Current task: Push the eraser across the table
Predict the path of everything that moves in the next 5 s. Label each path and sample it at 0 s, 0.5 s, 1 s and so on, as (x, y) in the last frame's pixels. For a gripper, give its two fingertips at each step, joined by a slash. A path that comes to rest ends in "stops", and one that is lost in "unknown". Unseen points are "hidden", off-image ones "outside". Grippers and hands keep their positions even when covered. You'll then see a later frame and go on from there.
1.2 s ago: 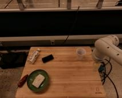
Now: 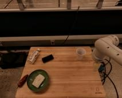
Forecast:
robot's right gripper: (94, 71)/(90, 57) (93, 71)/(89, 57) (87, 69)/(83, 56) (82, 68)/(77, 54) (77, 66)/(72, 54) (73, 65)/(68, 53) (70, 65)/(64, 53) (67, 64)/(62, 53) (66, 63)/(60, 52) (65, 63)/(59, 52) (63, 60)/(59, 54)

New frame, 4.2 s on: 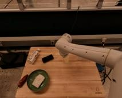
black rectangular eraser: (48, 59) (48, 59) (48, 59) (48, 59) (48, 59) (48, 59) (48, 59) (48, 59) (48, 59) (47, 59) (45, 59)
robot's right gripper: (66, 63)/(60, 52) (65, 62)/(59, 52) (62, 59)/(60, 55) (61, 57)/(60, 56) (60, 56)/(60, 55) (59, 56)/(59, 55) (58, 57)/(57, 56) (56, 57)/(56, 56) (53, 58)/(52, 57) (50, 58)/(50, 57) (47, 59)/(46, 58)

